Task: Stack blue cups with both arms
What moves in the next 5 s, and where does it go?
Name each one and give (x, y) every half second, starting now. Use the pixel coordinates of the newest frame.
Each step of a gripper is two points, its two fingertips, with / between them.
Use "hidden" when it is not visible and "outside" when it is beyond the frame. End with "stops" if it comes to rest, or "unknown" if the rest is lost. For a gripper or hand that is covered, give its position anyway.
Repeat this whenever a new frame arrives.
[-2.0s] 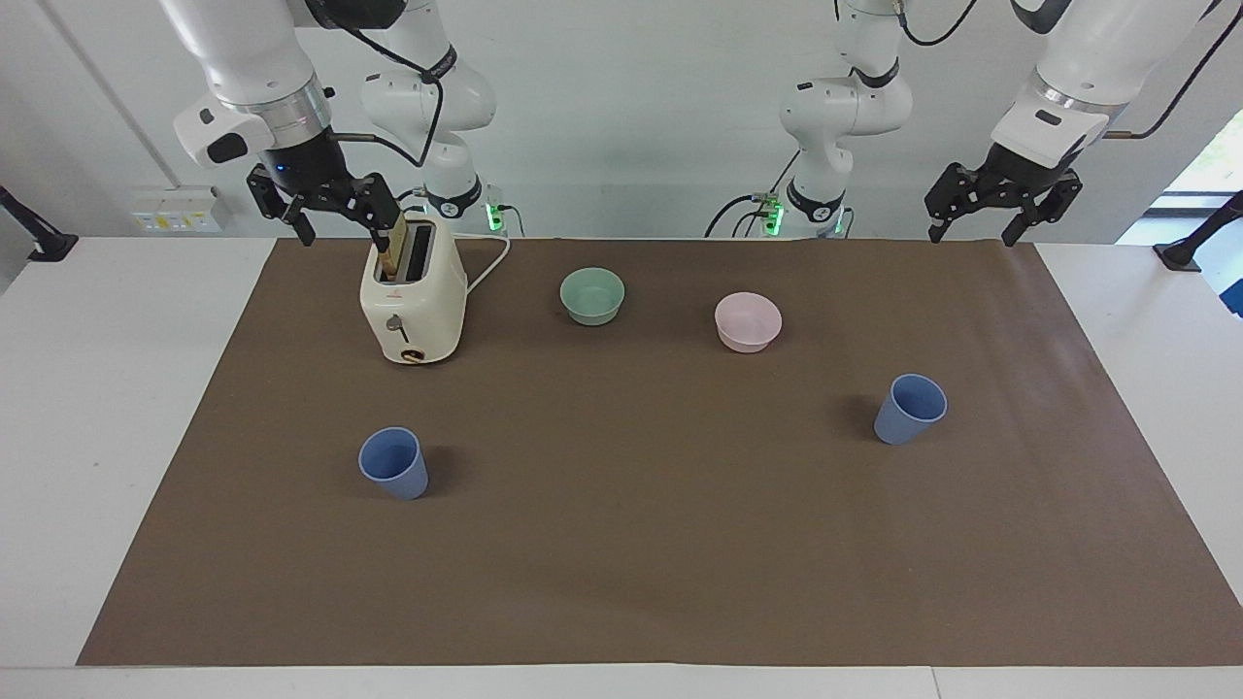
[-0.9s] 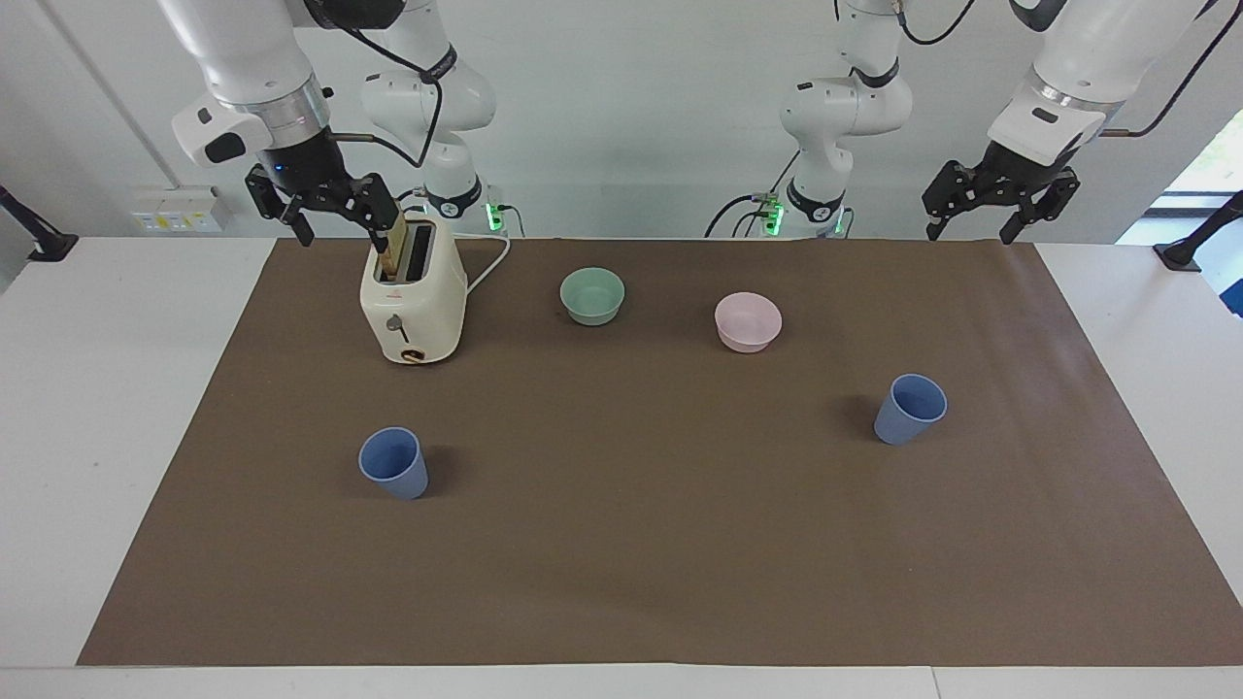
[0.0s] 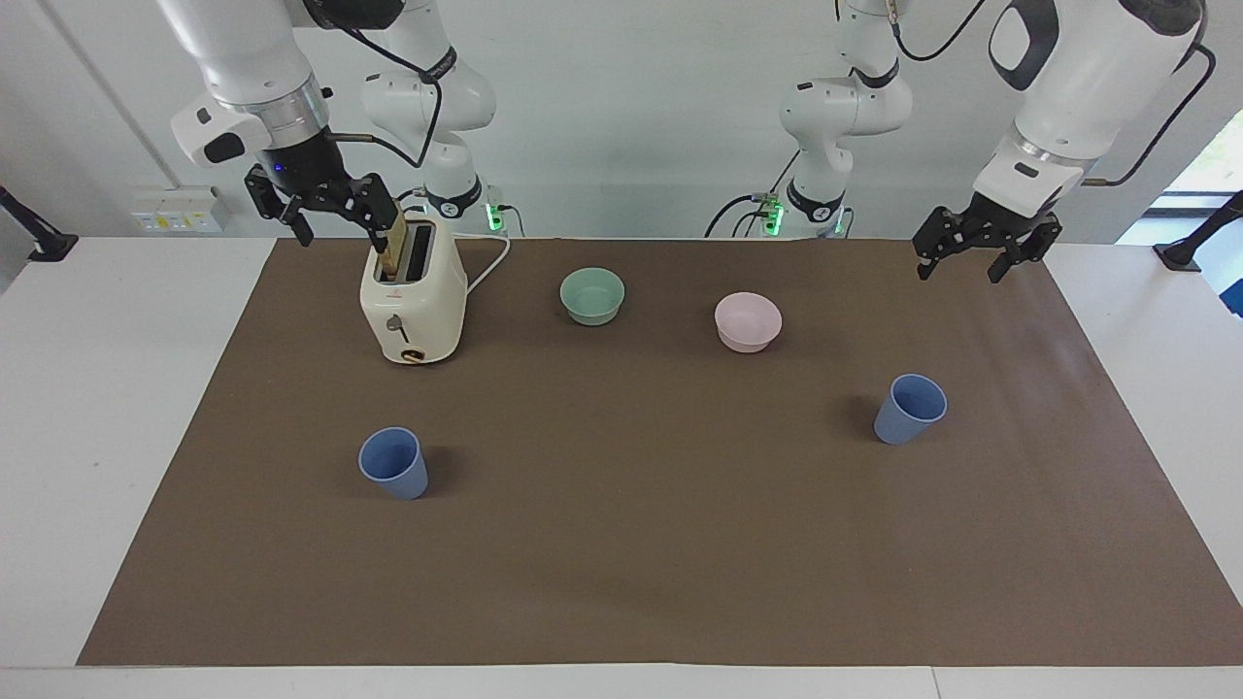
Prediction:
blue cup: (909, 408) (909, 408) (909, 408) (909, 408) (909, 408) (926, 410) (898, 394) (817, 385) (710, 381) (680, 397) (673, 403)
robot's left gripper: (927, 275)/(993, 277) (962, 342)/(1022, 338) (935, 398)/(986, 388) (919, 407)/(967, 397) (918, 412)/(946, 406) (947, 409)/(949, 409) (922, 390)/(923, 390) (782, 371)/(784, 370) (711, 389)/(713, 389) (690, 397)/(692, 397) (692, 401)/(694, 400)

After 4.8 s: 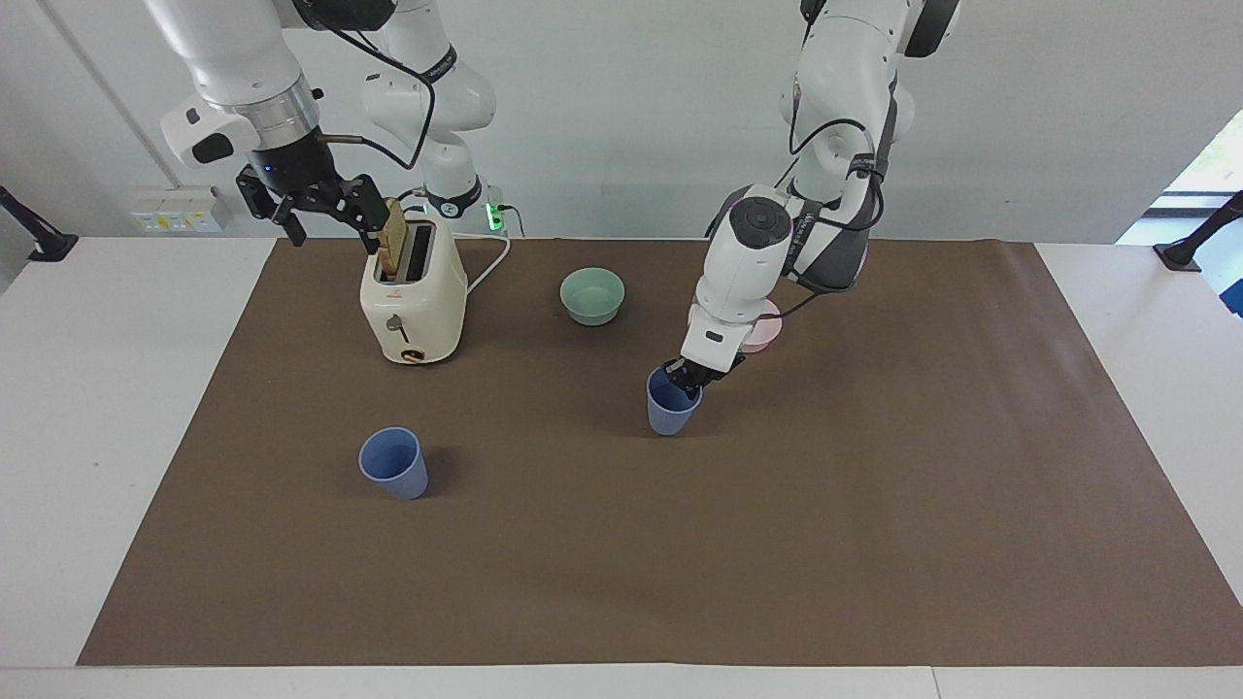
blue cup: (394, 462) (394, 462) (394, 462) (394, 462) (394, 462) (394, 462) (394, 462) (394, 462) (390, 462) (448, 408) (521, 358)
robot's left gripper: (692, 400)/(693, 400) (687, 404)/(704, 399) (694, 401)/(742, 385) (797, 360)/(853, 349) (859, 305)/(923, 304) (915, 266)/(982, 265) (952, 267)/(1020, 267) (948, 267)/(1017, 271) (958, 224)/(1029, 228) stops
robot's right gripper: (303, 241)/(372, 249) (304, 242)/(372, 249) (302, 252)/(371, 259) (296, 312)/(368, 317) (311, 394)/(379, 398) (329, 447)/(391, 451) (336, 451)/(393, 453) (356, 454)/(379, 455) (356, 449)/(359, 449) (414, 389)/(417, 389) (524, 330)/(527, 330)

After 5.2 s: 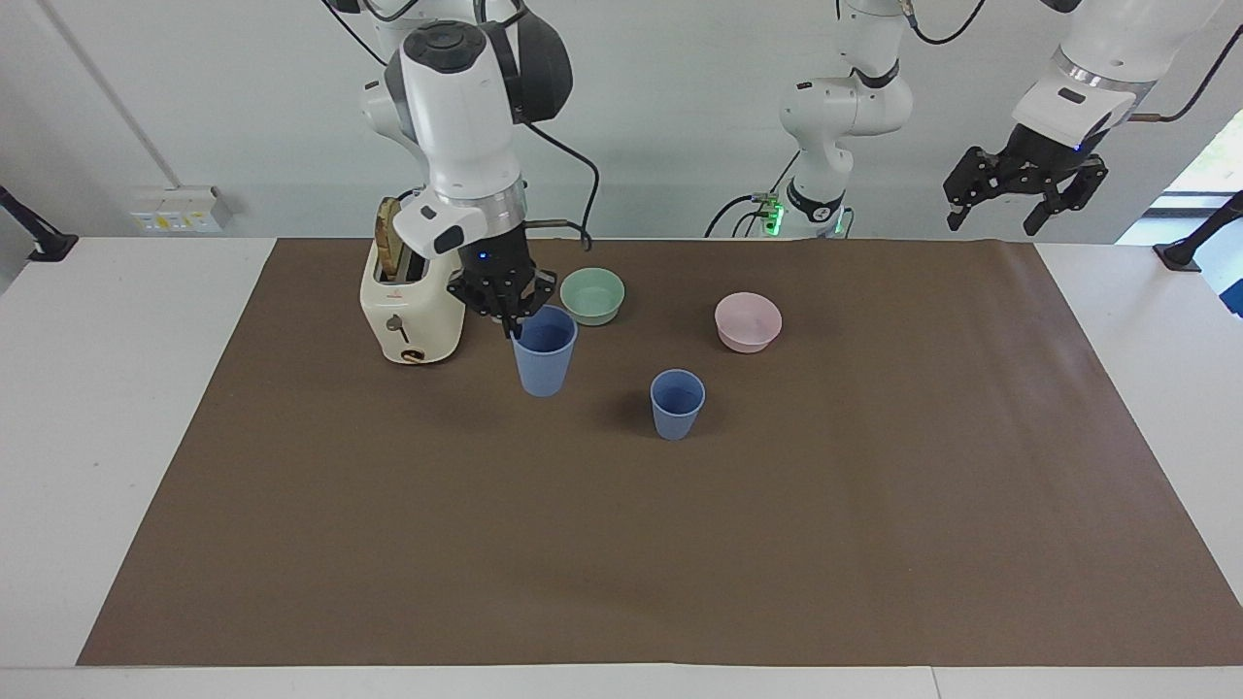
blue cup: (544, 349) (630, 323) (668, 345) (689, 371) (685, 376) (678, 386) stops
robot's right gripper: (563, 315)/(566, 315) (631, 320)/(634, 320) (659, 349)/(661, 349) (664, 361)/(667, 361) (655, 372)/(658, 372) (652, 374)/(656, 374) (643, 370)/(669, 368) (550, 325)/(615, 326) (440, 272)/(506, 277) (369, 244)/(436, 251) (330, 228)/(400, 238)

